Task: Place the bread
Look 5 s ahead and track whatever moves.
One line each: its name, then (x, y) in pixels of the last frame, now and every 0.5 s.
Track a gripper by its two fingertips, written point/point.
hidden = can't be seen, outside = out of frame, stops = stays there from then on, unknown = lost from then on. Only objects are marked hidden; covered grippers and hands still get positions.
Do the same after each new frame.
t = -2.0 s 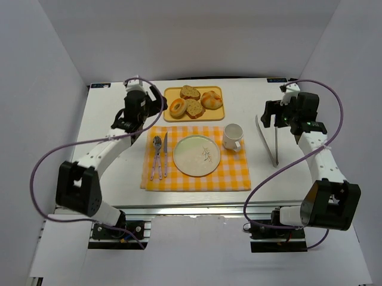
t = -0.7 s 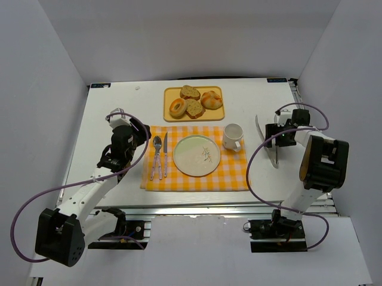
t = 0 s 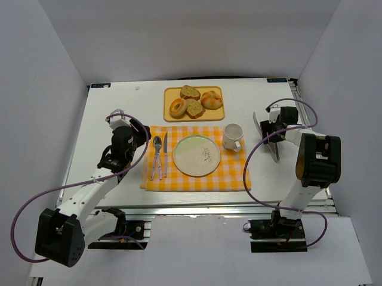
metal tongs: (268, 136) (266, 136) (265, 136) (261, 110) (242, 101) (231, 101) (226, 104) (226, 103) (224, 103) (225, 106) (226, 100)
round golden bread roll: (211, 100) (211, 100) (211, 100) (211, 100) (211, 100) (211, 100) (211, 100) (211, 100) (211, 100) (209, 99) (206, 91)
robot's right gripper: (264, 141)/(277, 138) (261, 142)/(274, 139) (262, 143)/(270, 140) (263, 127)/(266, 126) (238, 103)/(242, 99) (229, 106)/(234, 100) (226, 110)/(231, 104) (226, 108)/(232, 101) (225, 109)/(230, 103) (226, 110)/(229, 107) (227, 103)/(229, 100)

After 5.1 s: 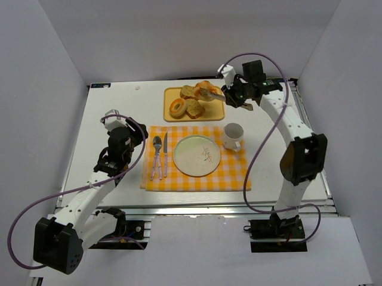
metal tongs: (226, 99) (216, 148) (214, 151) (213, 148) (213, 145) (215, 116) (213, 113) (212, 112) (211, 112) (212, 115) (211, 116)
round golden bread roll: (205, 91) (188, 148) (187, 154) stops
robot's right gripper: (226, 103)/(229, 100) (218, 151)/(219, 148) (216, 155)/(216, 150) (215, 153)/(216, 145) (216, 150)/(217, 143) (216, 117)/(218, 113) (214, 118)/(216, 112) (213, 118)/(216, 111) (212, 117)/(216, 111) (213, 120)/(216, 114) (213, 120)/(215, 117)

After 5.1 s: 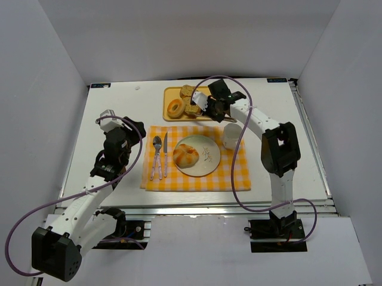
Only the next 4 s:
metal tongs: (211, 116) (217, 111) (225, 146) (227, 149) (230, 142) (257, 114) (273, 132) (270, 135) (270, 135)
seeded bread slice: (192, 106) (191, 97) (195, 135) (196, 144) stops
robot's left gripper: (131, 129)/(141, 123) (131, 129)/(141, 122) (133, 129)/(143, 123) (133, 129)/(144, 123) (134, 129)/(144, 123) (140, 126)/(141, 125) stops
robot's right gripper: (214, 119)/(215, 116) (221, 114)/(222, 111) (229, 154)/(230, 151) (229, 158)/(231, 152) (228, 148)/(230, 143) (256, 117)/(258, 115) (272, 136)/(274, 136) (264, 139)/(280, 139) (271, 106)/(290, 103)

